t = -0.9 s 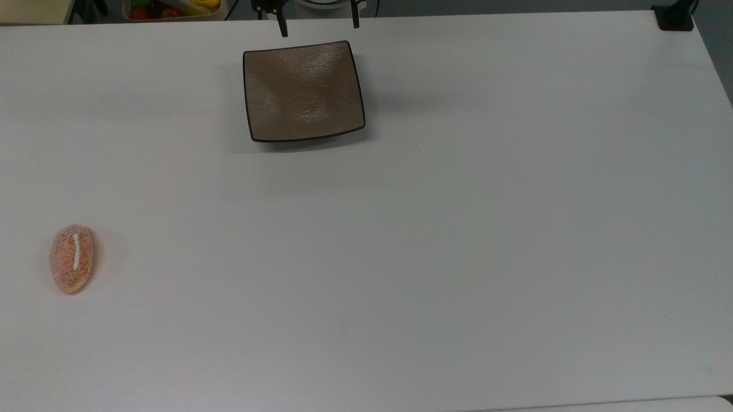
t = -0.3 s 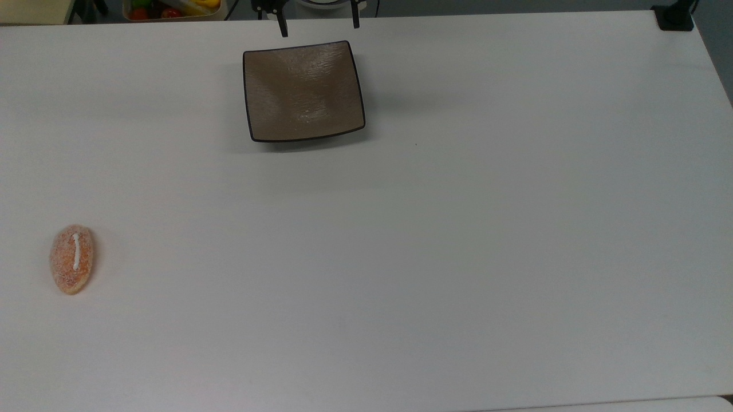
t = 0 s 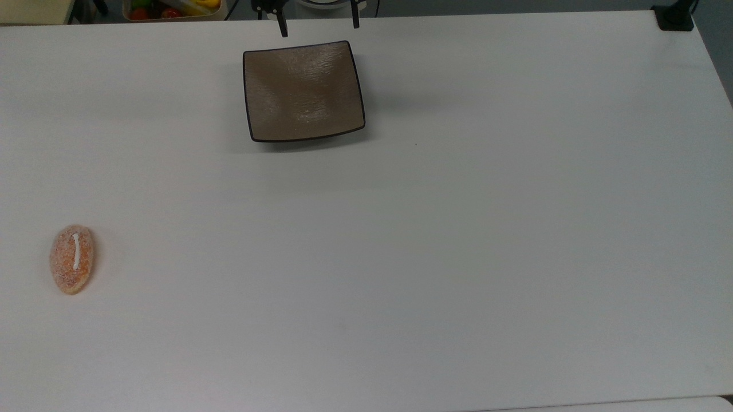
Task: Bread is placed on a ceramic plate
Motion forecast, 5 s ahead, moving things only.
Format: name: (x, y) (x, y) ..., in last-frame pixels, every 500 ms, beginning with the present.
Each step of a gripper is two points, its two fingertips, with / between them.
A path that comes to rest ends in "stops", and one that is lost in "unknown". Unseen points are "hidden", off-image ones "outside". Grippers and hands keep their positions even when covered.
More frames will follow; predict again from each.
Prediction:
gripper: (288, 33)/(353, 25) (288, 35)/(353, 27) (278, 48)/(342, 42) (207, 61)/(274, 55) (118, 113)/(189, 116) (48, 165)/(118, 176) (18, 203)/(82, 217) (42, 240)/(100, 252) (49, 247)/(105, 257) (57, 252)/(102, 258) (66, 258)/(83, 259)

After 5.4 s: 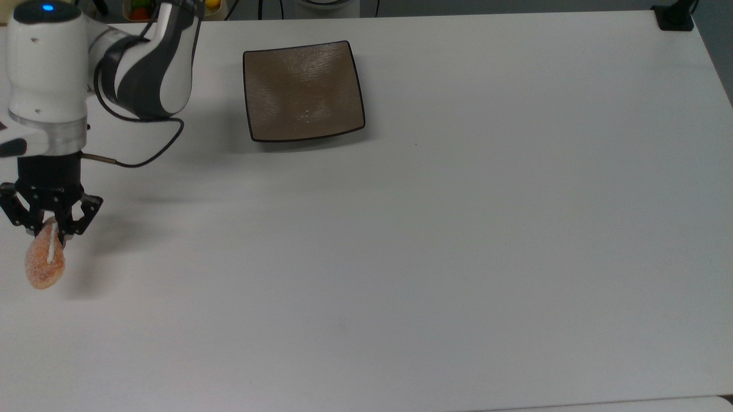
oval bread roll: (46, 254) (82, 202) (155, 133) (226, 83) (288, 50) (297, 70) (300, 89) (301, 94) stops
gripper: (42, 249)/(60, 251) (68, 204)/(88, 205) (145, 128)/(165, 126) (227, 59)/(245, 54) (276, 45)/(294, 39) (290, 67)/(307, 63) (289, 88)/(307, 85) (285, 89)/(317, 83) (276, 77)/(323, 68) (260, 33)/(320, 27) (251, 2)/(316, 2)

